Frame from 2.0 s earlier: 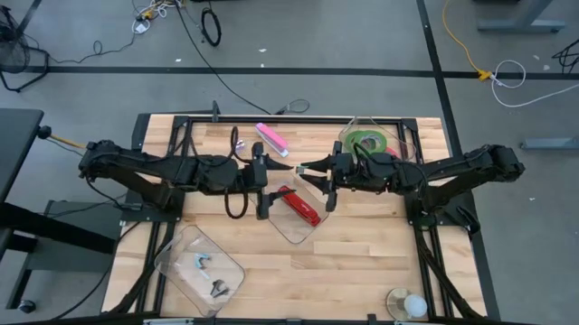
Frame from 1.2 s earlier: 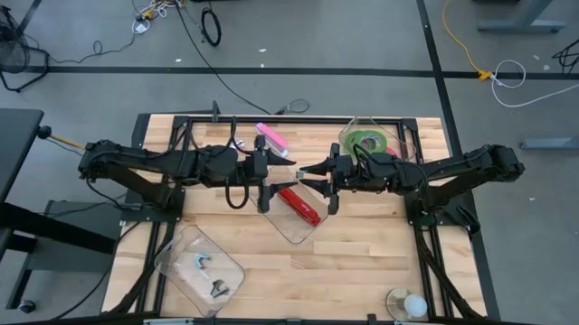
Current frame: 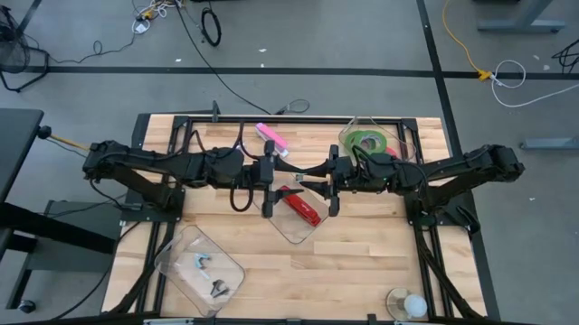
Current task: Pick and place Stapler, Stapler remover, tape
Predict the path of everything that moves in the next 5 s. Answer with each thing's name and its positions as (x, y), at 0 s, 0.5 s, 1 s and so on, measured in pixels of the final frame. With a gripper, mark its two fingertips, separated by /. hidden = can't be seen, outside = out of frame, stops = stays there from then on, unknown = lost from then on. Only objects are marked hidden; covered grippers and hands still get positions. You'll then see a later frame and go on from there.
pale teal staple remover: (299, 177) (299, 178) (299, 179) (299, 180) (288, 178) (271, 180) (246, 202) (232, 216) hidden hidden hidden
robot's left gripper: (304, 171)/(304, 190) (303, 175)/(303, 185) (303, 176)/(303, 185) (303, 176)/(303, 186) (299, 172)/(299, 182) (274, 170)/(273, 179) (251, 184)/(249, 192) (227, 222)/(223, 229) (219, 246)/(214, 253) (212, 275)/(206, 282) (212, 284)/(206, 290)
robot's right gripper: (299, 182)/(300, 173) (299, 182)/(300, 173) (299, 184)/(299, 174) (299, 187)/(300, 168) (313, 179)/(312, 158) (326, 168)/(327, 147) (322, 172)/(323, 154) (322, 170)/(323, 159) (322, 169)/(322, 163) stops

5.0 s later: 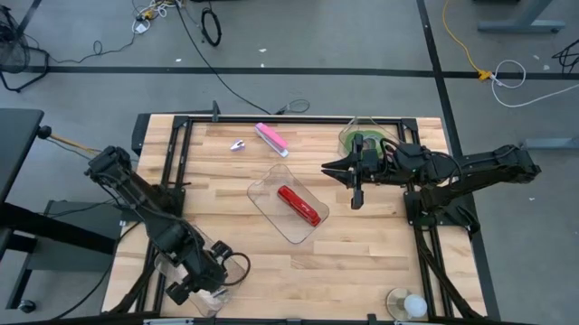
robot's left gripper: (212, 284)/(206, 290) (211, 285)/(206, 291) (208, 279)/(202, 285) (209, 279)/(203, 286) (213, 274)/(201, 286) (214, 256)/(204, 268) (229, 209)/(224, 224) (243, 162)/(246, 176) (241, 142)/(247, 154) (243, 140)/(248, 151) (243, 134)/(248, 145)

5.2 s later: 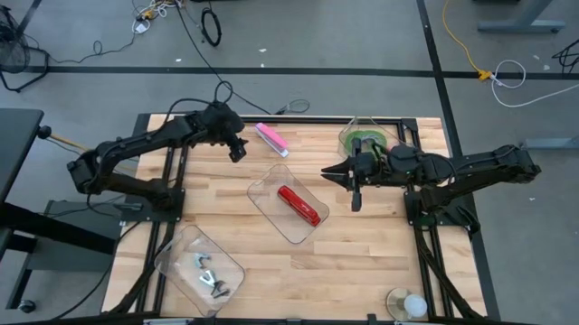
robot's left gripper: (243, 132)/(248, 142) (242, 131)/(248, 141) (244, 129)/(250, 138) (245, 130)/(249, 138) (245, 128)/(250, 137) (245, 126)/(250, 134) (246, 125)/(251, 134) (244, 131)/(249, 139) (241, 139)/(245, 148) (240, 143)/(243, 152) (242, 145)/(247, 153)
robot's right gripper: (321, 174)/(321, 171) (330, 166)/(330, 166) (334, 174)/(334, 174) (348, 176)/(348, 176) (350, 183)/(350, 183) (356, 190)/(356, 190) stops

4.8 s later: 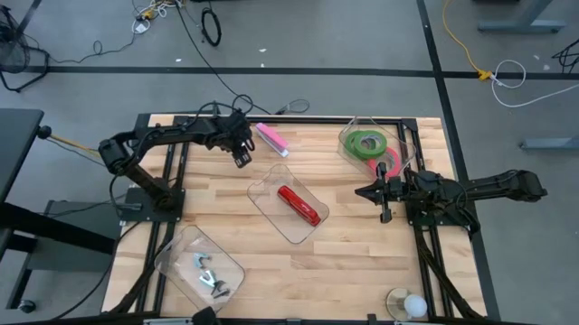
robot's left gripper: (240, 143)/(245, 150) (245, 150)/(249, 157) (247, 153)/(251, 161) (252, 133)/(256, 141) (243, 123)/(252, 134) (241, 142)/(251, 160) (238, 143)/(250, 158) (244, 136)/(255, 152) (243, 136)/(255, 151) (236, 145)/(248, 161) (240, 144)/(251, 160)

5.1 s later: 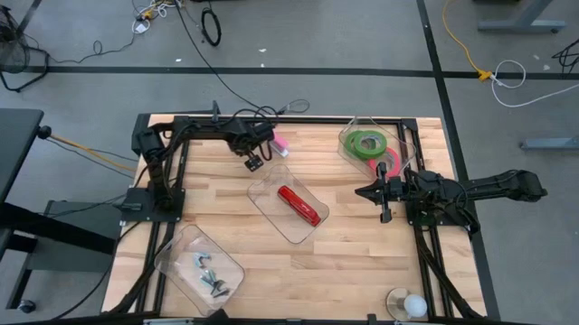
robot's left gripper: (239, 144)/(250, 159) (238, 142)/(248, 157) (240, 145)/(248, 156) (242, 147)/(247, 155) (243, 148)/(247, 154) (243, 150)/(246, 154) (244, 151)/(245, 152) (244, 152)/(244, 152) (243, 149)/(243, 149) (245, 138)/(245, 138) (257, 136)/(257, 136)

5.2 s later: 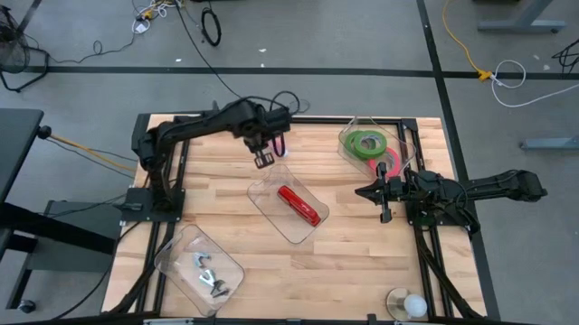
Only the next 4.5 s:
robot's left gripper: (258, 144)/(258, 144) (248, 175)/(248, 175) (226, 210)/(226, 210) (218, 242)/(218, 242) (212, 267)/(212, 267) (213, 272)/(213, 273) (215, 268)/(212, 271) (220, 264)/(213, 274) (234, 239)/(228, 250) (258, 191)/(256, 202)

